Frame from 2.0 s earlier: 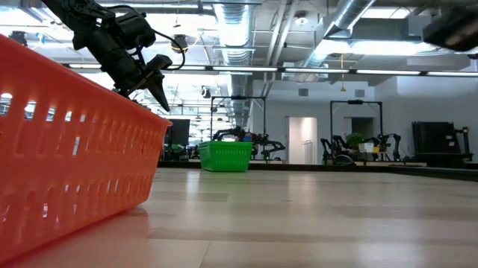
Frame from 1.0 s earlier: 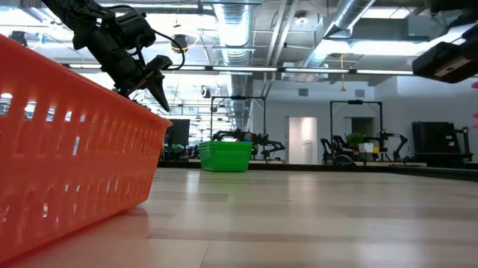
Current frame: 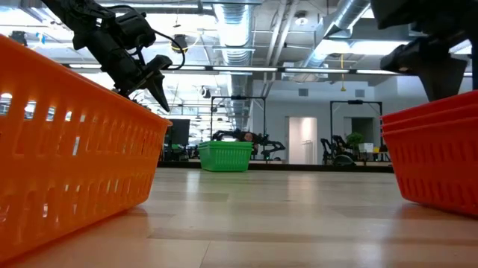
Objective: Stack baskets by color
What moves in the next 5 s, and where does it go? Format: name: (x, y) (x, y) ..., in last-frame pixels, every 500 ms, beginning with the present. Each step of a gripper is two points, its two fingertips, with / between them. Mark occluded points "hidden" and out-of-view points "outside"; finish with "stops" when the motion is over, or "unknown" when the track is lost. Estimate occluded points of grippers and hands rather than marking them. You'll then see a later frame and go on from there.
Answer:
stack of red baskets: (444, 153) (424, 154) (404, 154) (383, 154) (331, 156) (300, 158) (300, 158) (300, 158) (300, 158) (300, 158) hidden
orange plastic basket: (66, 152) (66, 152) (66, 152) (66, 152) (66, 152) (66, 152) (66, 152) (66, 152) (66, 152) (138, 153) (385, 164)
robot's left gripper: (152, 121)/(167, 110) (153, 121)/(167, 110) (153, 121)/(166, 110) (153, 121)/(167, 109) (153, 121)/(167, 110) (152, 118)/(165, 104) (93, 86)/(108, 65) outside outside outside (125, 121)/(125, 121)
robot's right gripper: outside/(448, 116) outside/(455, 76) (451, 152)/(450, 152) (347, 169)/(347, 169) (303, 158)/(303, 158) (291, 121)/(292, 121) (293, 63)/(294, 64) (311, 26)/(311, 27) (316, 27)/(316, 28) (325, 30)/(324, 31) (335, 31)/(334, 32)

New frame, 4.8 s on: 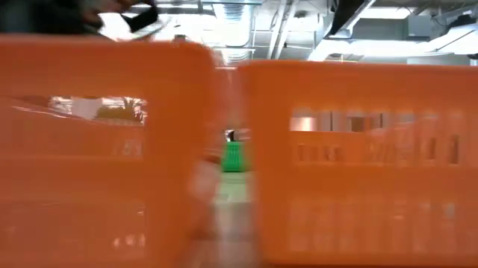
orange plastic basket: (370, 164) (407, 164) (407, 164) (408, 164) (409, 164) (409, 164) (424, 164) (429, 164) stops
orange plastic basket: (93, 156) (175, 159) (175, 159) (174, 158) (173, 158) (173, 158) (190, 158) (197, 159) stops
orange plastic basket: hidden (60, 155) (60, 155) (74, 132) (88, 110) (81, 155) (107, 155) (164, 106) (265, 11) (339, 28) (412, 45)
robot's left gripper: (12, 106)/(12, 106) (168, 95)/(168, 95) (120, 29)/(121, 28) (95, 25)/(106, 11) (89, 31)/(100, 17) (88, 32)/(98, 19) (89, 33)/(100, 20) (89, 35)/(100, 23) stops
robot's right gripper: (331, 32)/(331, 33) (314, 21)/(314, 24) (232, 37)/(237, 49) (175, 99)/(184, 109) (166, 144)/(176, 152) (172, 139)/(183, 148) (179, 151)/(184, 154) (182, 112)/(183, 112) (287, 1)/(287, 1) (381, 30)/(381, 30) (410, 63)/(409, 65)

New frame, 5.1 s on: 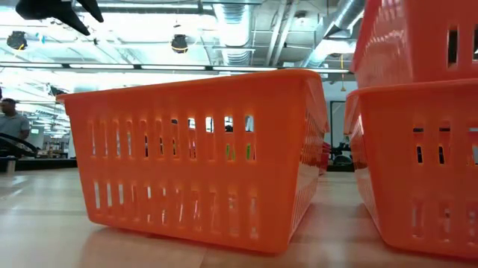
orange plastic basket: (197, 159) (197, 159) (197, 159) (197, 159) (197, 159) (197, 159) (202, 159) (212, 160) (236, 152) (312, 109) (388, 66)
orange plastic basket: (427, 48) (426, 61) (424, 74) (424, 140) (423, 141) stops
robot's right gripper: (419, 76)/(419, 77) (411, 75)/(410, 77) (419, 116)/(417, 120) (419, 87)/(409, 115) (333, 53)/(332, 74) (284, 81)/(286, 99) (259, 106)/(261, 120) (260, 150)/(262, 158) (251, 146)/(251, 147) (288, 3)/(288, 3) (390, 47)/(389, 49)

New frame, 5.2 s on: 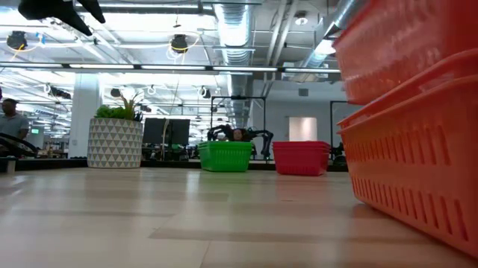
orange plastic basket: (418, 48) (423, 70) (424, 81) (420, 107) (418, 130) (418, 136) stops
robot's left gripper: (92, 36)/(103, 25) (92, 36)/(103, 25) (92, 36)/(103, 25) (91, 36)/(103, 25) (91, 36)/(103, 25) (107, 15)/(117, 0) outside outside (97, 29)/(89, 7) (100, 62)/(91, 45) (111, 81)/(102, 65)
robot's right gripper: (393, 65)/(392, 65) (417, 91)/(415, 93) (399, 98)/(396, 101) (399, 95)/(392, 102) (390, 85)/(376, 98) outside outside outside (389, 13)/(380, 29) (388, 30)/(378, 44) (387, 40)/(377, 53)

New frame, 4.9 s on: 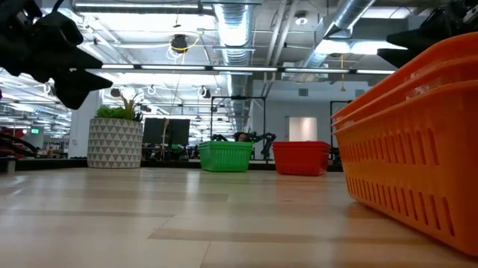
robot's right gripper: (387, 38)/(377, 52) (388, 58)/(378, 71) stops

